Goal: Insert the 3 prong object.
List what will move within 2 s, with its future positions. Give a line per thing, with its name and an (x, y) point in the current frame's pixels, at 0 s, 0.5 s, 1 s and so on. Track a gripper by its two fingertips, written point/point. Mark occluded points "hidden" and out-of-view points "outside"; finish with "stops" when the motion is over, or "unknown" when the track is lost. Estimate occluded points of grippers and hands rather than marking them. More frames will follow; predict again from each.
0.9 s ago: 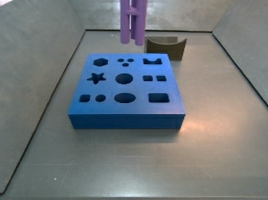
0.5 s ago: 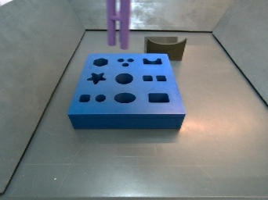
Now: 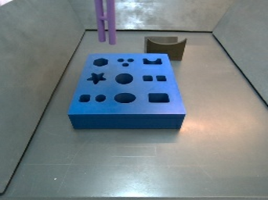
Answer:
purple three-prong peg: (105, 19) (107, 24) (113, 28) (119, 32) (124, 35)
robot gripper: outside (92, 5)/(117, 10) (99, 11)/(122, 17) (106, 17)/(127, 24) (112, 22)/(131, 29)

